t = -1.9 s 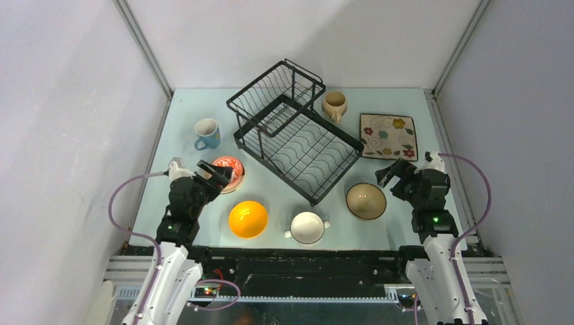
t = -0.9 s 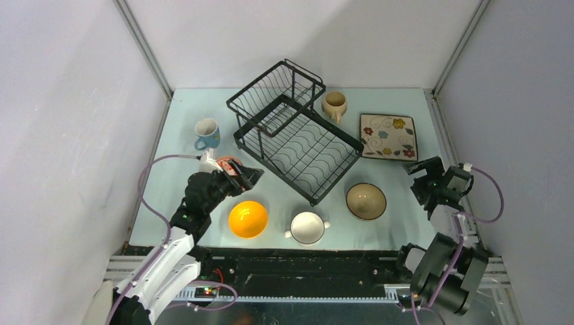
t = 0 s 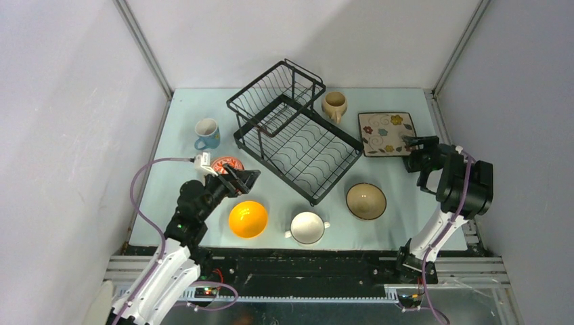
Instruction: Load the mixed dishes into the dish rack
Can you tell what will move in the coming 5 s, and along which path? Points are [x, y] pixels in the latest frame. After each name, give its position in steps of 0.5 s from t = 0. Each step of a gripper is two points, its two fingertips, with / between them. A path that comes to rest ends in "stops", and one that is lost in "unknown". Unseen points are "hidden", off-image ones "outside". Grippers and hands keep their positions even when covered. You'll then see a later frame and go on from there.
square floral plate: [387, 134] [388, 128] [401, 135] [409, 142] [401, 147] [392, 141] [383, 132] [371, 125] [331, 141] [318, 147] [317, 155]
robot's left gripper: [243, 173]/[258, 171] [243, 175]/[258, 171] [243, 175]/[258, 171] [244, 176]/[259, 173] [246, 177]/[260, 174] [250, 179]/[264, 177] [255, 182]/[270, 180] [264, 171]/[277, 171] [278, 151]/[289, 151] [295, 148]/[295, 148] [295, 154]/[295, 154]
robot's right gripper: [403, 136]/[403, 153] [406, 144]/[406, 144] [420, 147]/[420, 147] [428, 150]/[428, 150] [420, 152]/[420, 152] [422, 151]/[422, 151] [433, 143]/[433, 143] [401, 124]/[401, 124] [366, 129]/[366, 129] [349, 132]/[350, 132] [343, 140]/[354, 140]

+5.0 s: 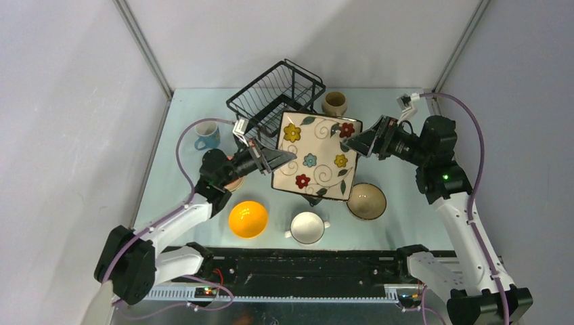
square floral plate: [317, 155] [316, 153] [319, 147] [346, 93] [326, 59] [303, 48] [286, 56] stops
robot's left gripper: [295, 154]/[295, 154] [294, 153]/[294, 153] [289, 146]/[292, 148] [248, 138]/[264, 138] [230, 150]/[253, 149] [221, 150]/[246, 149] [214, 150]/[241, 151] [217, 151]/[244, 152] [221, 153]/[246, 154] [227, 169]/[250, 166] [232, 171]/[253, 166]
robot's right gripper: [343, 141]/[354, 141] [337, 150]/[347, 149] [336, 151]/[336, 151] [365, 95]/[367, 95] [343, 56]/[346, 55] [318, 42]/[320, 41] [298, 55]/[300, 54] [291, 34]/[315, 20] [314, 59]/[344, 47] [347, 132]/[375, 134] [383, 174]/[406, 187]

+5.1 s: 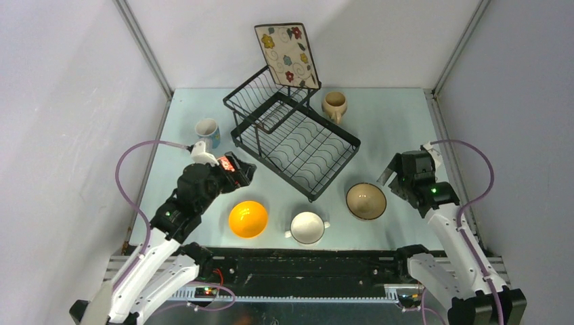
beige mug: [335, 105] [335, 105] [335, 105] [335, 105] [335, 105] [335, 105] [335, 105] [335, 105] [340, 104] [350, 108] [338, 124]
robot's left gripper: [233, 171]/[254, 165] [241, 172]/[261, 167] [247, 173]/[266, 169] [246, 174]/[265, 171] [245, 182]/[265, 180] [263, 192]/[283, 194] [263, 191]/[283, 193] [257, 189]/[278, 189] [257, 189]/[278, 189] [258, 188]/[279, 189] [264, 178]/[285, 178]
robot's right gripper: [382, 179]/[404, 192] [373, 197]/[391, 211] [373, 204]/[384, 214] [378, 196]/[393, 209] [357, 186]/[376, 194] [360, 163]/[376, 170] [338, 105]/[353, 110] [335, 109]/[346, 112] [339, 116]/[339, 116] [357, 116]/[360, 116] [342, 140]/[345, 139]

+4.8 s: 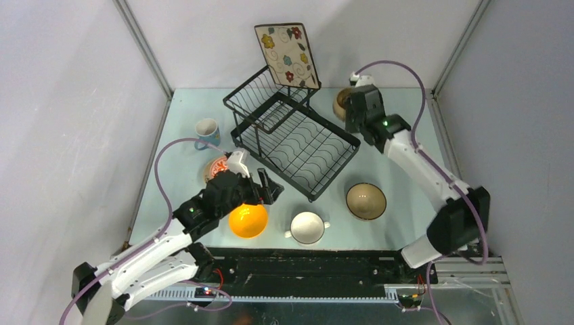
beige mug: [347, 105] [316, 166] [309, 173] [299, 178] [300, 157] [302, 144] [311, 146] [339, 137] [323, 142] [312, 134] [304, 127]
robot's left gripper: [261, 185]/[282, 186] [273, 165]/[293, 164] [284, 167]/[304, 168] [291, 172]/[291, 172] [286, 152]/[286, 152] [294, 132]/[294, 132] [299, 132]/[299, 132] [283, 128]/[295, 135] [258, 151]/[277, 151] [239, 164]/[259, 164] [233, 167]/[252, 166]
robot's right gripper: [350, 121]/[353, 121] [327, 181]/[330, 179] [320, 186]/[323, 184] [303, 190]/[320, 171] [325, 167]/[345, 160] [315, 164]/[321, 175] [303, 168]/[303, 170] [331, 157]/[332, 159] [325, 165]/[329, 164] [310, 153]/[314, 152] [299, 144]/[314, 143]

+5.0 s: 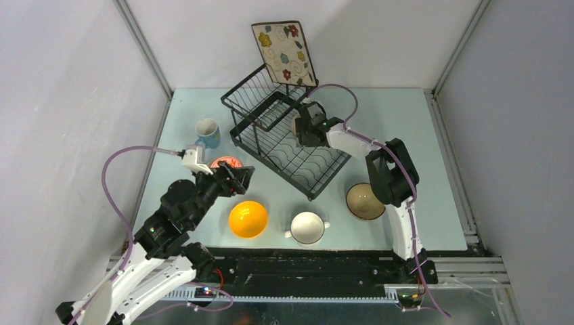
beige mug: [304, 127] [304, 127] [304, 127] [287, 116] [274, 108] stops
robot's left gripper: [233, 166]/[252, 166] [233, 167]/[253, 166] [233, 167]/[253, 167] [233, 169]/[253, 169] [235, 169]/[255, 169] [240, 183]/[258, 179] [216, 182]/[232, 170] [190, 177]/[201, 155] [178, 134]/[198, 120] [184, 133]/[202, 125] [195, 135]/[195, 135]
robot's right gripper: [300, 144]/[313, 143] [306, 143]/[323, 143] [339, 134]/[341, 135] [306, 127]/[306, 127] [304, 130]/[304, 130] [316, 143]/[316, 143] [331, 172]/[331, 172] [334, 176]/[335, 175] stops

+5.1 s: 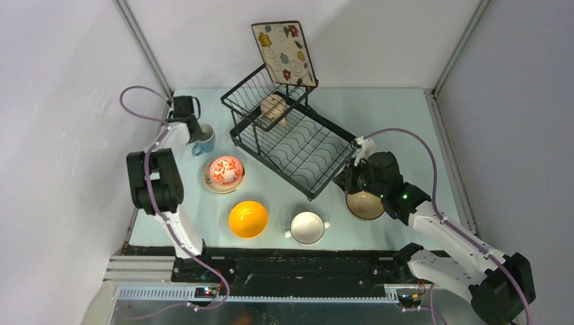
blue floral mug: [204, 139] [188, 136] [210, 124] [267, 126] [307, 131] [323, 135] [328, 137] [330, 133] [333, 125] [322, 131] [305, 140]
robot's left gripper: [194, 138]/[194, 138] [178, 136]/[178, 136] [186, 125]/[186, 125] [263, 127]/[263, 127] [302, 127]/[302, 127] [319, 130]/[319, 130] [327, 135]/[327, 135] [322, 139]/[321, 136] [260, 145]/[266, 139] [228, 160]/[243, 154] [224, 168]/[241, 163]
robot's right gripper: [333, 179]/[334, 179] [333, 179]/[334, 179] [329, 181]/[330, 180] [319, 186]/[320, 184] [312, 185]/[320, 163] [313, 170]/[318, 148] [312, 157]/[313, 154] [311, 156]/[311, 153] [324, 143]/[327, 141] [324, 156]/[326, 155] [308, 151]/[311, 150]

